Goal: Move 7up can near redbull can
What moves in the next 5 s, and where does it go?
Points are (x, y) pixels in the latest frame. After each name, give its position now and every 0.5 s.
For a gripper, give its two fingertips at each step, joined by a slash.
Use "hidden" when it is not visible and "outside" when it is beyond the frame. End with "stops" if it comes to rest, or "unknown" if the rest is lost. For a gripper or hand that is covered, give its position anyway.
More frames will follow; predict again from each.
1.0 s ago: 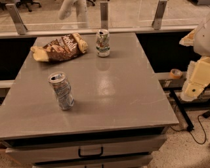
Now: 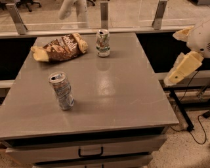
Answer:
white and green 7up can: (103, 43) (103, 43) (103, 43) (103, 43) (103, 43) (103, 43) (103, 43) (103, 43) (102, 42) (93, 45) (86, 51)
robot gripper: (167, 82)/(174, 35) (151, 66)/(166, 27) (147, 63)/(164, 25) (139, 60)/(158, 25) (124, 57)/(143, 26) (109, 53)/(128, 27) (101, 48)/(115, 29) (97, 45)/(106, 32) (96, 44)/(105, 32) (87, 47)/(96, 34) (80, 52)/(90, 38)

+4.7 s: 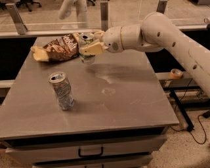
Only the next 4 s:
white and green 7up can: (87, 49) (86, 52) (85, 61) (85, 72) (85, 77) (84, 79) (82, 81) stops
robot gripper: (81, 50)/(91, 36) (80, 54)/(90, 39) (79, 63)/(90, 48) (77, 74)/(89, 60) (77, 79)/(90, 65) (76, 85)/(90, 67) (75, 95)/(92, 67) (83, 102)/(105, 66) (95, 107)/(121, 69)

